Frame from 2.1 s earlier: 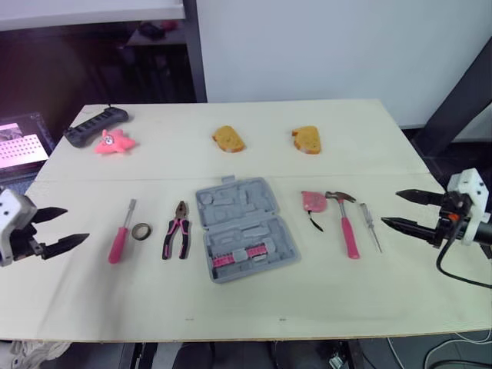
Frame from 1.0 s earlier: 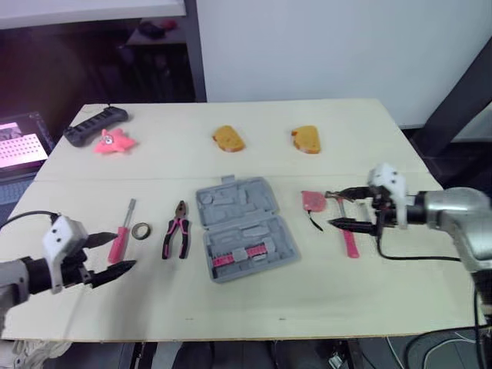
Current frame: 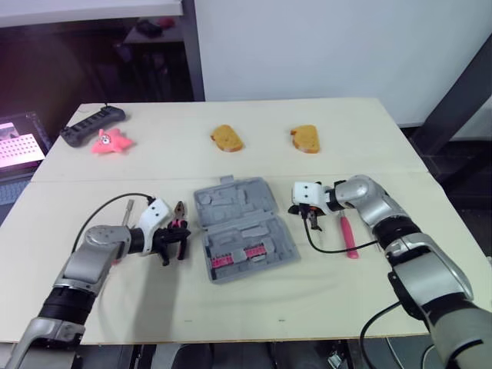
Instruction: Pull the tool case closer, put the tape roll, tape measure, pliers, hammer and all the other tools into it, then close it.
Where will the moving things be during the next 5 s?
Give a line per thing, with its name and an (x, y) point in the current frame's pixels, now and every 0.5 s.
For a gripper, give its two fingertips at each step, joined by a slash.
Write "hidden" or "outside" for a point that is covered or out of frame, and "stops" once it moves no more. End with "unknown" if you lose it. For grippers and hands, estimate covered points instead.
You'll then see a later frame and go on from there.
grey tool case: (244, 230) (244, 228) (243, 229) (238, 245) (234, 260) (231, 271) (230, 277) (226, 284) (226, 291) (227, 295) (228, 296)
left gripper: (188, 230)/(191, 233) (204, 227)/(208, 228) (204, 226)/(207, 228) (198, 240)/(201, 242) (192, 254)/(196, 256) (188, 264)/(192, 266) (186, 271)/(190, 273) (181, 278)/(185, 279) (182, 285)/(186, 287) (183, 288)/(187, 290) (147, 269)/(157, 279)
right gripper: (290, 208)/(288, 211) (274, 211)/(271, 214) (274, 216)/(271, 218) (272, 232)/(269, 234) (270, 248)/(267, 250) (269, 258)/(265, 260) (268, 264)/(265, 266) (264, 271)/(261, 273) (267, 280)/(264, 282) (268, 284)/(266, 286) (296, 260)/(294, 270)

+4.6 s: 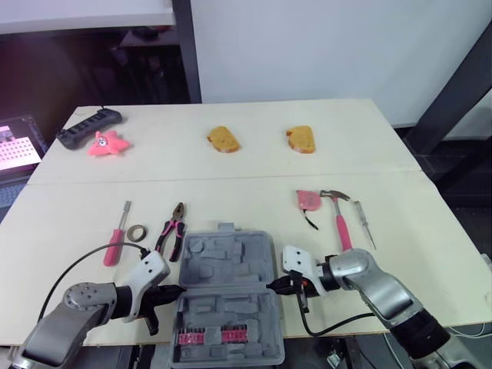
black tape roll: (136, 234) (136, 234) (136, 234) (136, 234) (137, 233) (140, 230) (140, 230) (140, 230) (140, 229) (140, 229) (144, 227)
left gripper: (183, 288)/(187, 291) (138, 264)/(150, 277) (102, 262)/(120, 278) (68, 265)/(93, 283) (45, 268)/(76, 287) (69, 260)/(104, 275) (96, 225)/(127, 234) (124, 226)/(141, 234) (136, 225)/(148, 232) (143, 225)/(153, 230) (148, 225)/(152, 229)
right gripper: (268, 284)/(266, 287) (303, 254)/(301, 266) (315, 232)/(313, 250) (322, 212)/(318, 237) (319, 196)/(317, 227) (288, 195)/(294, 233) (285, 195)/(289, 234) (288, 196)/(288, 235) (289, 193)/(289, 232) (291, 189)/(289, 228) (290, 188)/(287, 227)

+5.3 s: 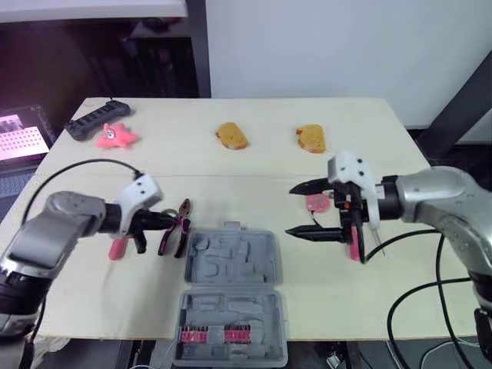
black tape roll: (169, 218) (198, 243) (199, 241) stops
left gripper: (172, 218)/(176, 223) (195, 244)/(198, 249) (198, 241)/(201, 246) (198, 240)/(201, 246) (199, 239)/(202, 245) (199, 235)/(202, 242) (200, 228)/(203, 236) (200, 221)/(203, 230) (206, 235)/(209, 241) (204, 232)/(207, 241) (107, 215)/(126, 241)
right gripper: (288, 192)/(284, 231) (292, 204)/(285, 241) (294, 203)/(285, 241) (294, 201)/(286, 239) (294, 200)/(285, 238) (293, 200)/(285, 238) (291, 200)/(284, 238) (290, 201)/(283, 238) (290, 199)/(282, 237) (290, 202)/(283, 240) (351, 215)/(334, 240)

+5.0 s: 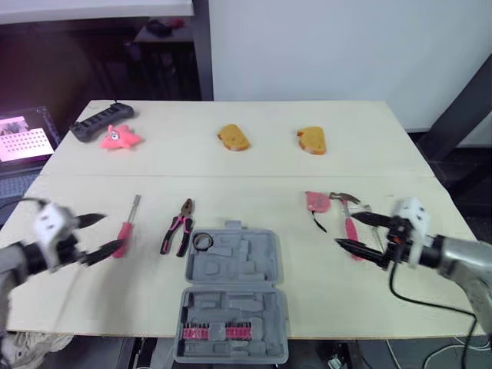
pink tape measure: (318, 202) (315, 201) (315, 201) (314, 201) (314, 201) (314, 201) (312, 200) (313, 210) (313, 254) (310, 291) (308, 299)
left gripper: (107, 215)/(126, 241) (13, 247)/(45, 262) (72, 222)/(91, 248) (155, 194)/(159, 231) (195, 206)/(196, 249) (181, 217)/(186, 259) (177, 220)/(184, 263) (181, 220)/(188, 263) (196, 224)/(198, 267) (201, 229)/(200, 274) (199, 234)/(198, 278)
right gripper: (351, 215)/(334, 240) (427, 236)/(403, 251) (385, 213)/(367, 236) (336, 225)/(320, 256) (332, 218)/(305, 232) (317, 209)/(298, 223) (313, 205)/(306, 213) (316, 218)/(311, 224) (316, 272)/(311, 275) (309, 311)/(305, 314) (307, 321)/(303, 324)

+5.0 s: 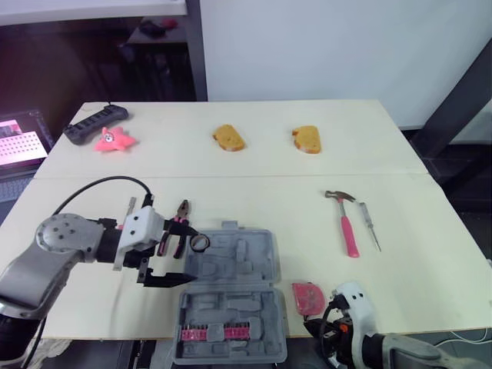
pink tape measure: (308, 299) (310, 300) (311, 301) (311, 301) (311, 299) (297, 259) (266, 240) (257, 241) stops
left gripper: (199, 234)/(198, 278) (199, 236)/(198, 280) (192, 245)/(191, 292) (181, 254)/(183, 301) (180, 252)/(182, 300) (165, 255)/(170, 299) (152, 265)/(163, 308) (149, 265)/(161, 307) (149, 265)/(162, 307) (154, 263)/(166, 305) (157, 259)/(168, 301)
right gripper: (307, 321)/(303, 324) (341, 298)/(330, 319) (327, 279)/(331, 319) (301, 283)/(311, 326) (301, 282)/(307, 319) (289, 243)/(291, 277) (261, 228)/(259, 256) (252, 230)/(251, 255) (251, 232)/(251, 258) (251, 229)/(251, 257) (251, 229)/(250, 250)

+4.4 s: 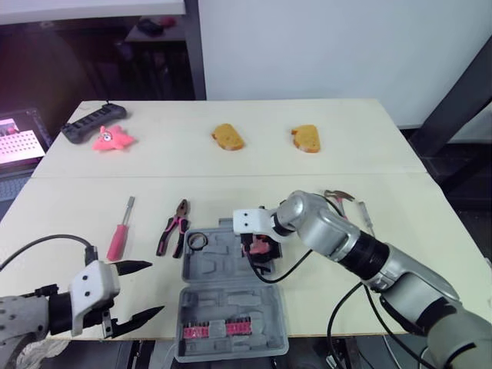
left gripper: (153, 264)/(165, 306) (156, 260)/(168, 302) (160, 255)/(170, 298) (163, 248)/(174, 290) (156, 234)/(171, 270) (89, 233)/(114, 252) (32, 243)/(63, 253) (55, 235)/(85, 248) (109, 223)/(136, 242) (133, 218)/(162, 231) (149, 214)/(177, 219)
right gripper: (251, 229)/(251, 258) (251, 229)/(250, 252) (250, 228)/(249, 245) (253, 232)/(252, 246) (265, 220)/(262, 240) (340, 214)/(324, 235) (405, 224)/(379, 238) (369, 209)/(350, 230) (313, 198)/(305, 233) (290, 201)/(287, 241) (281, 200)/(278, 242)

